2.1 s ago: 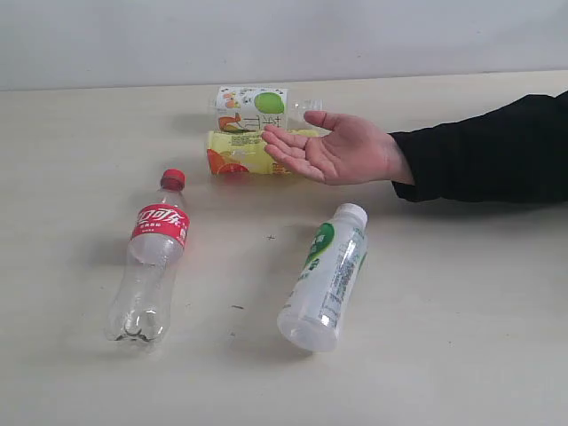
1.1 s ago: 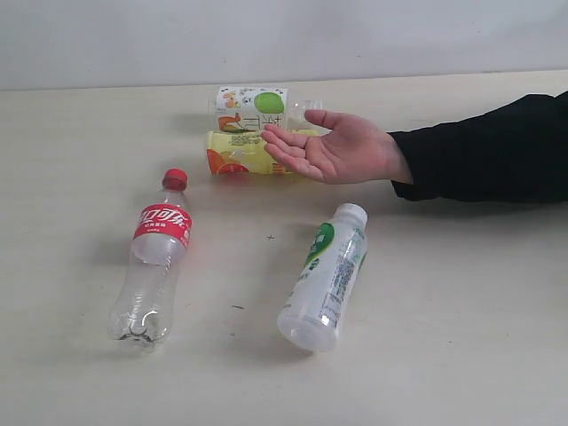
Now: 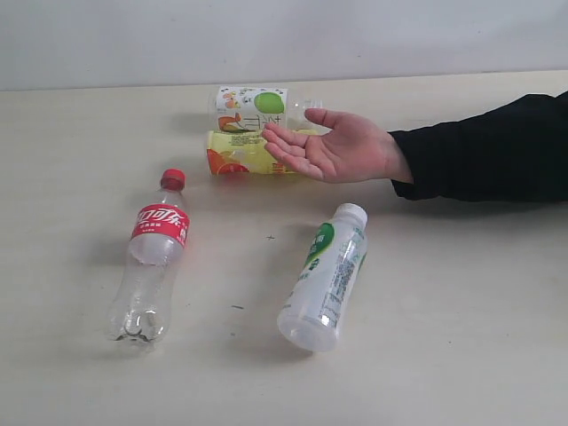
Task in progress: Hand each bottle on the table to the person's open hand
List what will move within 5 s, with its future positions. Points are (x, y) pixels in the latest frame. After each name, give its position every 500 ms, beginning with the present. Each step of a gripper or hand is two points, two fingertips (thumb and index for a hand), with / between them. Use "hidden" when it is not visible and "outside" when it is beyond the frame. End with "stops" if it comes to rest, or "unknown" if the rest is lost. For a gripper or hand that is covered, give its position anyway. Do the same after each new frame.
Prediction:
clear cola bottle with red label: (151, 258) (152, 258) (151, 258) (152, 256) (167, 229) (202, 165) (238, 102) (313, 107) (326, 123) (329, 133) (329, 139)
person's hand: (305, 113)/(265, 124) (305, 114)/(265, 125) (304, 119)/(262, 132) (304, 121)/(260, 136) (304, 120)/(261, 136) (304, 121)/(261, 137) (304, 122)/(261, 138) (304, 122)/(262, 138) (304, 122)/(263, 139) (305, 122)/(264, 142) (308, 122)/(267, 144)
robot's left gripper: outside (101, 157)/(167, 174) (113, 232)/(182, 254) (118, 258)/(183, 282) (130, 261)/(174, 277) (98, 236)/(146, 255) (212, 114)/(262, 123) (342, 143)/(389, 128) (329, 144)/(369, 121) (324, 156)/(364, 134) (316, 164)/(370, 134)

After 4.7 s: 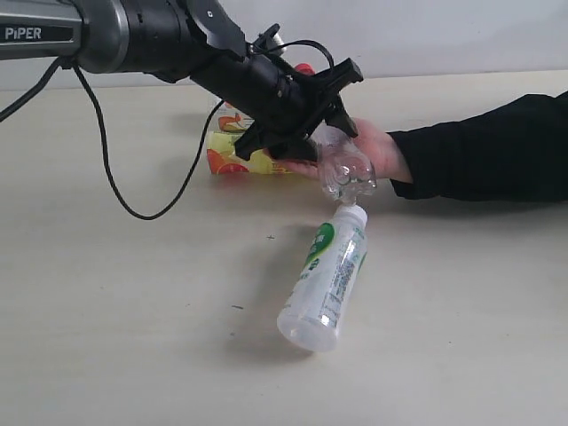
person's hand: (306, 122)/(264, 144) (309, 122)/(268, 145) (311, 111)/(277, 116) (315, 105)/(281, 110) outside outside (451, 65)/(418, 87) (299, 117)/(257, 128) (300, 120)/(257, 133) stops
robot's left gripper: (323, 161)/(362, 139) (316, 163)/(371, 134) (283, 145)/(338, 118) (265, 130)/(320, 124) (269, 151)/(270, 151) (232, 169)/(233, 169) (241, 230)/(242, 230) (282, 246)/(282, 247) (319, 233)/(345, 247) (298, 243)/(380, 296) (303, 256)/(382, 309)

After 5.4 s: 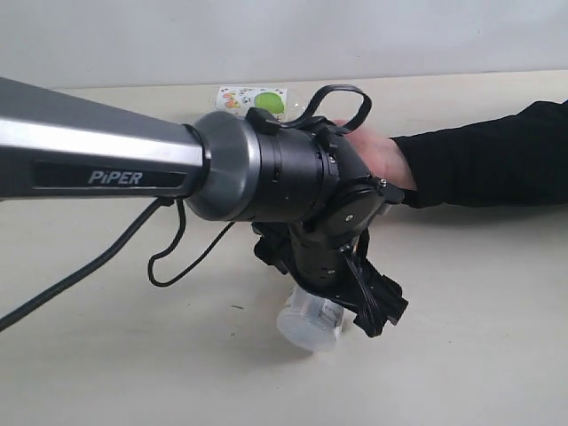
white bottle with green logo: (326, 278) (367, 220) (387, 163) (337, 125) (344, 137) (341, 138) (334, 142) (385, 156) (464, 170) hidden hidden
person's hand: (302, 122)/(258, 137) (303, 124)/(260, 142) (304, 127)/(261, 147) (304, 129)/(260, 149) (306, 127)/(266, 138) (308, 126)/(268, 136) (318, 122)/(277, 137) (382, 123)/(327, 143) (461, 127)/(395, 153) outside outside
robot's left gripper: (299, 273)/(373, 328) (299, 290)/(344, 325) (354, 180)/(425, 173) (329, 157)/(381, 131) (343, 172)/(390, 143) (339, 172)/(386, 143) (324, 170)/(378, 135) (316, 166)/(380, 133) (268, 101)/(352, 80) (226, 62)/(301, 89) outside/(179, 32)

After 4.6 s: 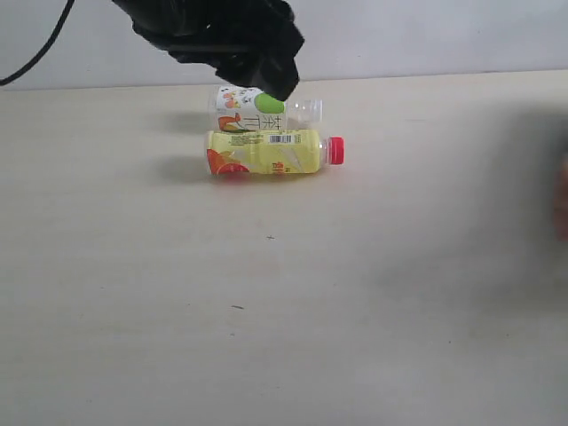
yellow bottle with red cap: (272, 152) (272, 152) (272, 152) (272, 152) (272, 152) (272, 152) (272, 152) (272, 153) (273, 154) (269, 138) (269, 113)
person's hand: outside outside (302, 144)/(259, 148) (302, 146)/(259, 152) (303, 149)/(260, 156) (303, 148)/(261, 155) (303, 150)/(261, 157) (303, 152)/(261, 159) (303, 154)/(261, 162) stops
robot's left gripper: (225, 55)/(287, 90) outside/(167, 30) (161, 43)/(183, 92) (224, 90)/(229, 135) (238, 118)/(237, 161) (247, 131)/(247, 172) (249, 133)/(250, 174) (251, 136)/(253, 176) (251, 144)/(252, 179) (247, 134)/(249, 169) (249, 107)/(255, 143)

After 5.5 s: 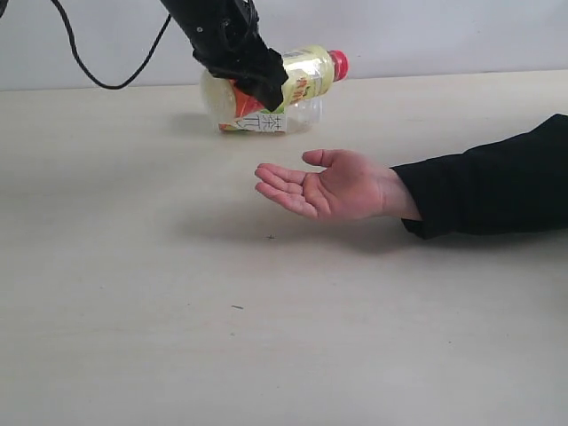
yellow bottle with red cap: (271, 86) (291, 128) (319, 171) (324, 177) (355, 167) (552, 163) hidden hidden hidden hidden hidden
person's hand: (303, 157)/(259, 165) (304, 159)/(259, 167) (307, 156)/(262, 165) (314, 149)/(271, 157) (356, 133)/(306, 143) (528, 82)/(501, 117) outside (543, 158)/(515, 188) (405, 151)/(367, 168) (304, 146)/(258, 154) (304, 148)/(258, 158)
robot's left gripper: (247, 85)/(278, 109) (269, 130)/(316, 142) (298, 183)/(353, 189) (303, 185)/(372, 188) (291, 151)/(373, 159) (235, 69)/(308, 124) (213, 24)/(263, 90) (201, 24)/(215, 88) (207, 30)/(215, 93) (202, 50)/(207, 111) (221, 56)/(222, 111)

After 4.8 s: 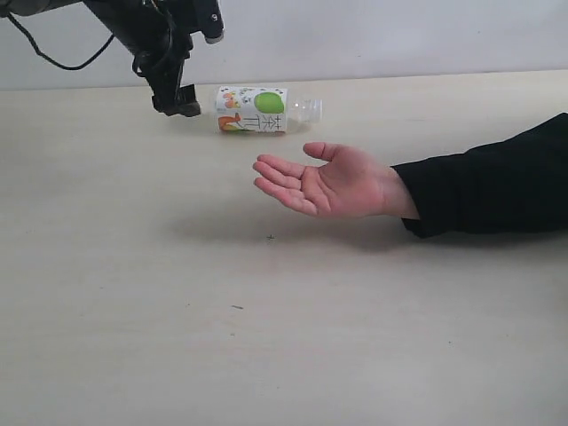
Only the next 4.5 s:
robot's left gripper: (192, 58)/(198, 113) (230, 65)/(230, 118) (238, 67)/(240, 119) (239, 71)/(242, 122) (237, 76)/(242, 126) (238, 83)/(246, 132) (233, 84)/(241, 138) (245, 78)/(245, 136) (249, 79)/(248, 137) (250, 79)/(249, 137)

